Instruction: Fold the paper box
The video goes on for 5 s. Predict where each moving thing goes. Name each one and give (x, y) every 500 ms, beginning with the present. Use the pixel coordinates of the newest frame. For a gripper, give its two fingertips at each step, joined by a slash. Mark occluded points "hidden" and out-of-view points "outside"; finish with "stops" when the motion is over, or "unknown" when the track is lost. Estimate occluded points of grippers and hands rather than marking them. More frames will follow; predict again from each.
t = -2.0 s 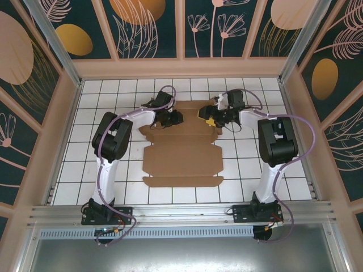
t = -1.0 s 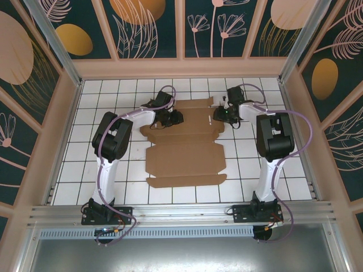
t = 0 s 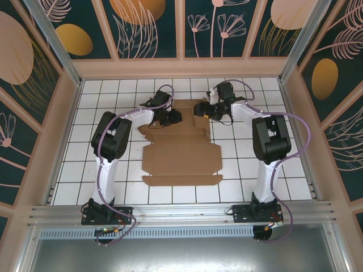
brown cardboard box blank: (180, 142) (181, 142) (183, 142) (183, 142) (184, 142) (184, 141) (187, 140) (191, 139) stops
robot's left gripper: (176, 121)/(180, 120) (177, 121)/(181, 120) (177, 121)/(181, 120) (175, 118)/(180, 116) (139, 107)/(150, 102) (136, 123)/(145, 119) (144, 119)/(145, 119) (157, 114)/(159, 113) (164, 115)/(174, 110) (169, 118)/(178, 114) (162, 116)/(172, 112)
robot's right gripper: (194, 113)/(205, 116) (189, 117)/(201, 119) (196, 109)/(209, 111) (198, 107)/(198, 107) (190, 125)/(190, 125) (190, 124)/(190, 124) stops

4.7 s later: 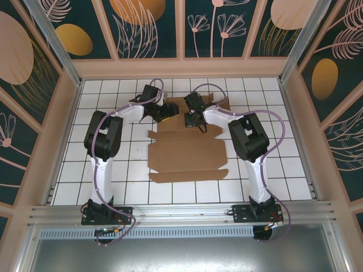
brown cardboard box blank: (189, 138) (189, 138) (189, 138) (187, 136) (180, 128) (176, 123) (176, 123) (176, 123) (175, 122) (171, 119) (169, 116)
robot's left gripper: (168, 117)/(178, 113) (155, 109)/(166, 105) (174, 111)/(183, 109) (178, 143)/(181, 142) (167, 125)/(171, 124) (164, 118)/(167, 117) (164, 118)/(167, 117) (165, 118)/(167, 117) (164, 118)/(167, 117) (165, 116)/(167, 116) (170, 119)/(172, 118)
robot's right gripper: (192, 122)/(192, 122) (192, 122)/(192, 122) (196, 99)/(203, 99) (197, 107)/(199, 107) (207, 117)/(208, 117) (203, 120)/(214, 122) (214, 111)/(222, 116) (208, 113)/(213, 118) (205, 120)/(206, 121) (199, 108)/(199, 108) (194, 105)/(195, 105)

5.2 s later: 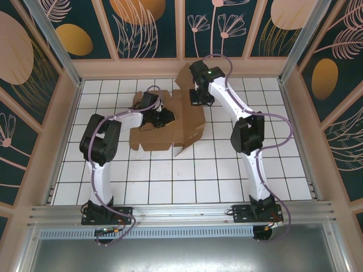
brown cardboard box blank: (169, 114) (180, 111) (190, 116) (194, 123) (193, 124) (194, 125) (196, 125) (196, 125) (196, 125) (202, 125) (207, 125)
robot's left gripper: (171, 121)/(174, 119) (161, 119)/(164, 118) (177, 129)/(179, 127) (182, 134)/(184, 133) (182, 134)/(184, 133) (180, 134)/(181, 133) (179, 134)/(181, 133) (179, 134)/(181, 133) (178, 133)/(180, 131) (181, 120)/(188, 116) (184, 116)/(191, 112)
robot's right gripper: (198, 104)/(199, 104) (211, 99)/(212, 99) (212, 102)/(214, 102) (197, 111)/(202, 109) (196, 111)/(202, 110) (215, 105)/(222, 104) (216, 109)/(221, 106) (217, 110)/(220, 106) (203, 109)/(217, 104) (205, 100)/(217, 101) (258, 86)/(267, 94)

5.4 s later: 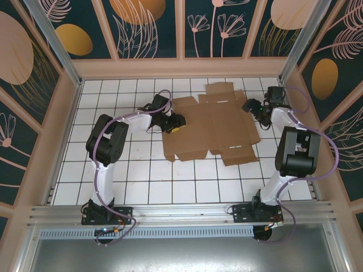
brown cardboard box blank: (212, 126) (204, 120) (197, 114) (189, 115) (181, 118) (173, 121) (174, 118) (172, 133) (171, 130) (170, 127) (169, 125)
robot's left gripper: (178, 128)/(185, 124) (175, 128)/(181, 125) (174, 127)/(180, 123) (177, 97)/(185, 91) (186, 86)/(194, 80) (187, 86)/(194, 81) (191, 84)/(191, 84) (184, 97)/(184, 96) (175, 91)/(175, 91) (166, 93)/(166, 93) (156, 94)/(156, 94)
robot's right gripper: (246, 108)/(259, 117) (239, 121)/(251, 124) (239, 116)/(239, 116) (217, 103)/(217, 103) (208, 99)/(208, 99) (202, 98)/(202, 98) (200, 98)/(201, 98) (188, 98)/(197, 93) (168, 144)/(168, 144) (175, 155)/(175, 155) (191, 154)/(191, 154)

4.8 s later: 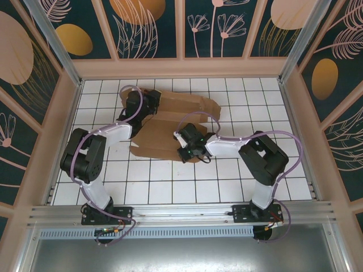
brown cardboard box blank: (170, 125) (168, 127) (166, 128) (165, 129) (166, 132) stops
robot's left gripper: (159, 93)/(159, 93) (157, 98)/(157, 98) (153, 98)/(153, 98) (153, 101)/(153, 101) (154, 104)/(154, 103) stops
robot's right gripper: (182, 154)/(182, 154) (196, 154)/(197, 153) (186, 143)/(188, 142) (178, 156)/(178, 156) (182, 157)/(185, 156) (188, 114)/(197, 114) (194, 104)/(204, 107) (186, 103)/(194, 107) (188, 102)/(192, 106) (206, 113)/(206, 113) (208, 128)/(208, 128)

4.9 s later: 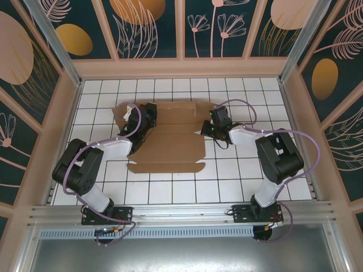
brown cardboard box blank: (166, 134) (166, 135) (166, 136) (166, 136) (166, 137) (166, 137) (165, 137) (164, 138) (163, 139) stops
robot's right gripper: (205, 129)/(205, 129) (205, 125)/(205, 125) (195, 127)/(195, 128) (196, 128)/(196, 128) (213, 103)/(226, 102) (213, 110)/(222, 108) (209, 115)/(209, 115) (205, 115)/(205, 115) (216, 103)/(226, 105) (226, 111)/(230, 111) (207, 124)/(212, 121)

